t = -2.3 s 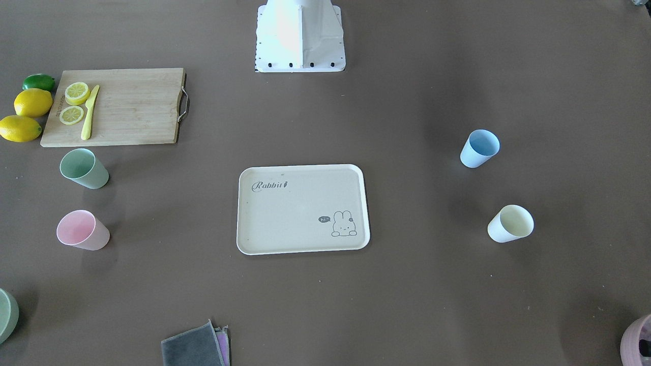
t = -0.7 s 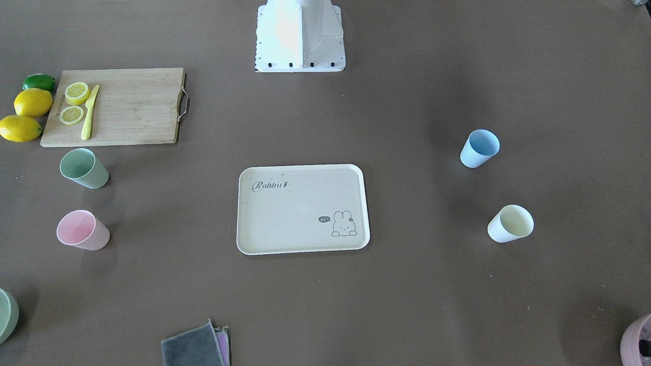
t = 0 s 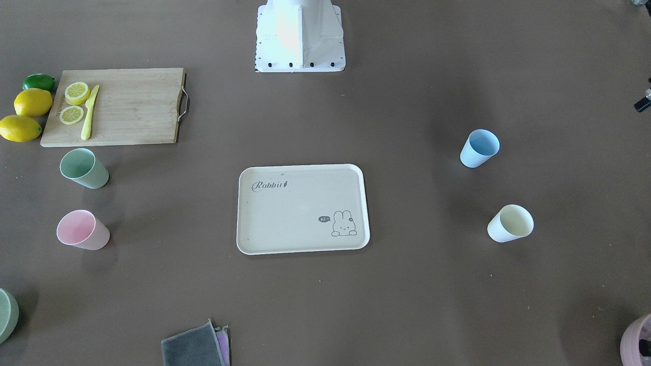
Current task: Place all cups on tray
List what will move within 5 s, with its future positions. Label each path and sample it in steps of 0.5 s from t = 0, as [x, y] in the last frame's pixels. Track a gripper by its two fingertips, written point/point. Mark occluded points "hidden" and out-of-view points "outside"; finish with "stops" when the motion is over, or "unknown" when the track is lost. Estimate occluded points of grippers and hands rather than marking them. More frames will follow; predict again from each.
blue cup: [479, 148] [479, 148] [479, 148] [473, 149] [451, 153] [428, 156] [389, 160] [354, 169] [341, 173] stops
robot's left gripper: outside/[620, 113] [563, 144]/[534, 131] [515, 150]/[487, 141] [501, 153]/[482, 148] [486, 152]/[484, 152] [438, 161]/[437, 161] [365, 163]/[364, 163] [355, 170]/[353, 170] [360, 175]/[346, 174] [422, 177]/[383, 170] [519, 172]/[477, 161]
robot's right gripper: outside [7, 158]/outside [13, 160]/outside [13, 160]/outside [13, 160]/outside [12, 159]/outside [13, 161]/outside [20, 175]/outside [31, 206]/outside [38, 228]/outside [72, 225]/[26, 228]

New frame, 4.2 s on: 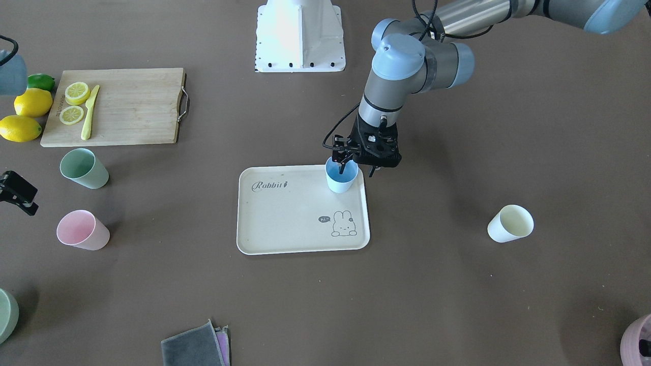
pink cup: [82, 230] [82, 230] [82, 230] [82, 230] [94, 230] [120, 231] [195, 225] [260, 219] stops
robot's left gripper: [377, 176]/[346, 172] [479, 173]/[438, 164] [528, 172]/[485, 161] [531, 171]/[488, 160] [531, 171]/[488, 161] [531, 172]/[488, 161] [532, 172]/[489, 162] [531, 172]/[488, 162] [537, 174]/[494, 165] [564, 199]/[521, 190] [566, 228]/[526, 218]
robot's right gripper: [35, 216]/outside [49, 231]/[2, 232] [83, 223]/[40, 227] [84, 231]/[47, 235] [77, 235]/[72, 235] [128, 233]/[126, 233] [225, 219]/[223, 219] [255, 220]/[241, 218] [245, 228]/[205, 225] [135, 228]/[85, 231] [45, 200]/outside

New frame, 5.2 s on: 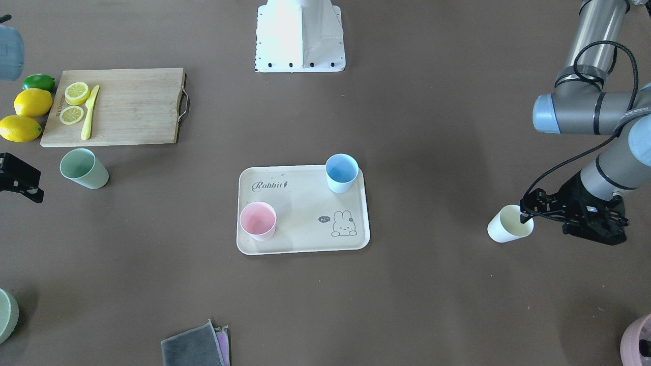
cream cup: [511, 224] [511, 224] [474, 223] [416, 221] [359, 220] [350, 219] [346, 218] stops
green cup: [84, 169] [84, 169] [84, 169] [84, 169] [84, 169] [84, 169] [84, 169] [84, 169] [84, 169] [84, 169] [135, 169]
robot's left gripper: [562, 230]/[523, 220] [539, 229]/[506, 219] [514, 233]/[510, 232] [453, 239]/[451, 239] [370, 226]/[369, 226] [353, 223]/[352, 222] [397, 234]/[366, 228] [541, 228]/[488, 215] [584, 220]/[531, 204] [581, 218]/[528, 202] [576, 218]/[524, 202]
robot's right gripper: [40, 198]/outside [37, 197]/outside [36, 197]/outside [24, 191]/outside [3, 185]/outside [0, 183]/outside [2, 180]/outside [24, 165]/outside [61, 163]/[21, 164] [78, 165]/[43, 166] [84, 173]/[78, 173]

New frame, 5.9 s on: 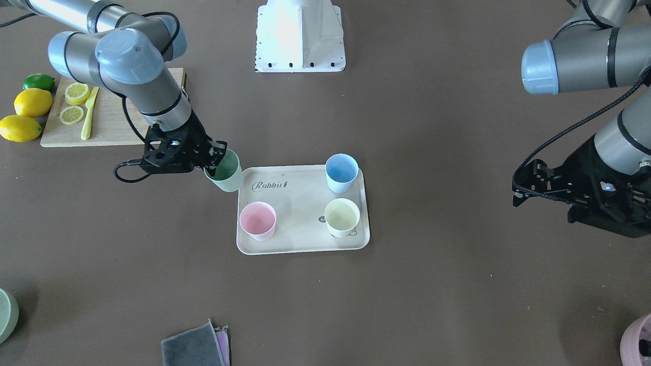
green cup: [224, 170] [256, 179] [267, 182] stops
robot's left gripper: [567, 218]/[517, 202] [562, 217]/[513, 202] [564, 216]/[515, 202] [636, 206]/[584, 194] outside outside outside stops
robot's right gripper: [211, 174]/[210, 174] [252, 179]/[250, 179] [260, 184]/[236, 184] [169, 194]/[121, 196] outside outside outside stops

